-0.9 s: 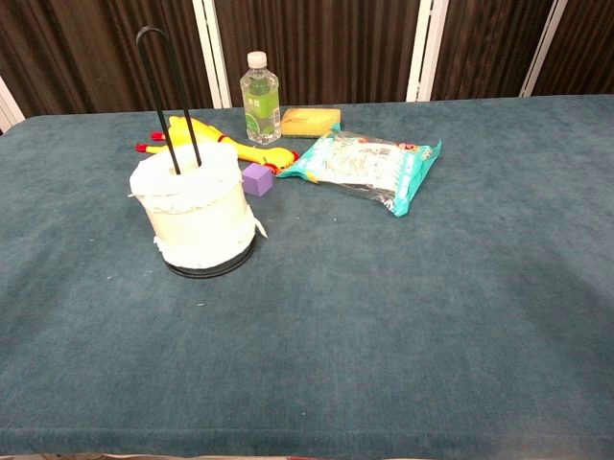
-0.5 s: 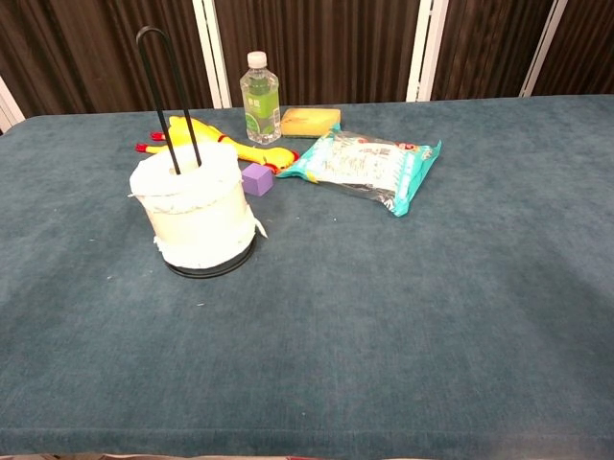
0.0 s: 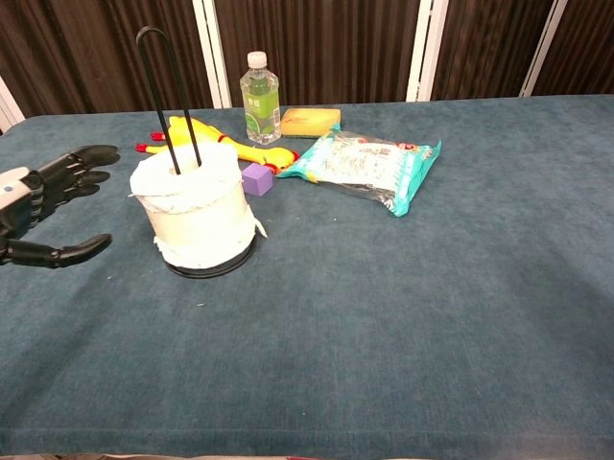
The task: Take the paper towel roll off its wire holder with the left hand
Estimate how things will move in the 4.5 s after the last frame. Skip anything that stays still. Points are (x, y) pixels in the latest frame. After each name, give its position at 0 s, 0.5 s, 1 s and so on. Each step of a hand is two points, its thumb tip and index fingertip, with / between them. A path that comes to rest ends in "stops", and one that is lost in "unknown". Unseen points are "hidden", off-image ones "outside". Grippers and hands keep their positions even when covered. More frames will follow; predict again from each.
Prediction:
white paper towel roll: (194, 205) (196, 204) (203, 204) (213, 202) (202, 153) (183, 84) (28, 46) (60, 127) (91, 191) (74, 199)
black wire holder: (192, 171) (192, 171) (197, 170) (208, 168) (215, 163) (219, 156) stops
left robot hand: (109, 238)/(118, 156) (150, 211)/(159, 150) (185, 194)/(191, 145) (202, 189)/(203, 144) (189, 135)/(188, 95) (167, 60)/(163, 19) outside (78, 178)/(66, 119) (79, 187)/(66, 128) (24, 186)/(2, 132)

